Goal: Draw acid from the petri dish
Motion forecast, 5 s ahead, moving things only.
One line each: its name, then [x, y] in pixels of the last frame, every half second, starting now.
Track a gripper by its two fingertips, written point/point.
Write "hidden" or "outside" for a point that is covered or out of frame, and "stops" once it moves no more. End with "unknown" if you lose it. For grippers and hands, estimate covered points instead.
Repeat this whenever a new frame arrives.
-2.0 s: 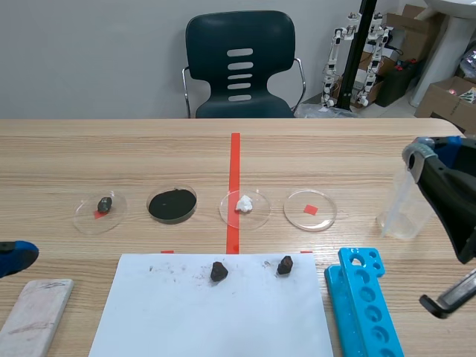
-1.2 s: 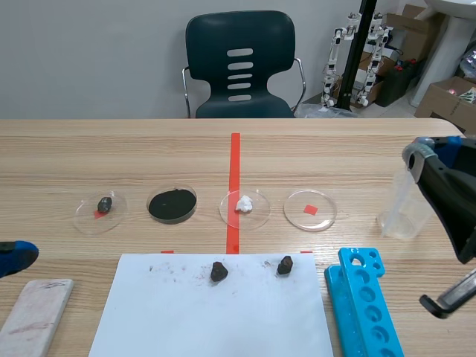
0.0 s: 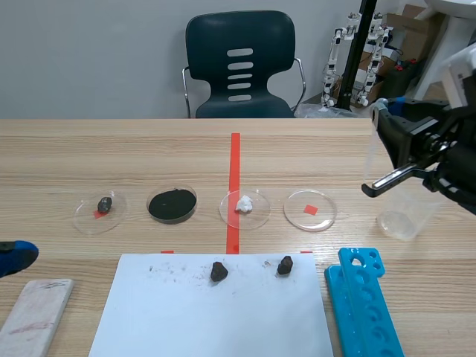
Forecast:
clear plastic dropper: [375, 134] [344, 149] [326, 165] [322, 171] [322, 176] stops
robot's right gripper: [377, 112]/[379, 111] [342, 130]/[343, 129] [324, 146]/[325, 145] [320, 151]/[321, 150] [320, 158]/[322, 157] stops

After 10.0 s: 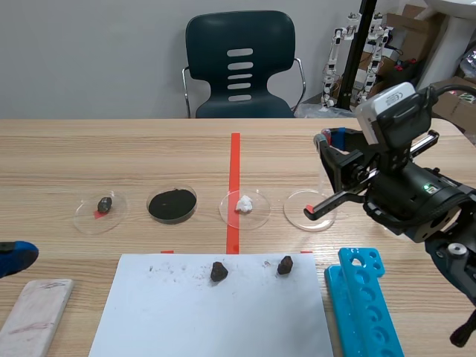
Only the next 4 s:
clear plastic dropper: [324, 158] [325, 153] [326, 147] [326, 144] stops
robot's right gripper: [320, 140]/[326, 136] [316, 133]/[322, 129] [313, 124]/[321, 118] [322, 121]/[331, 116] stops

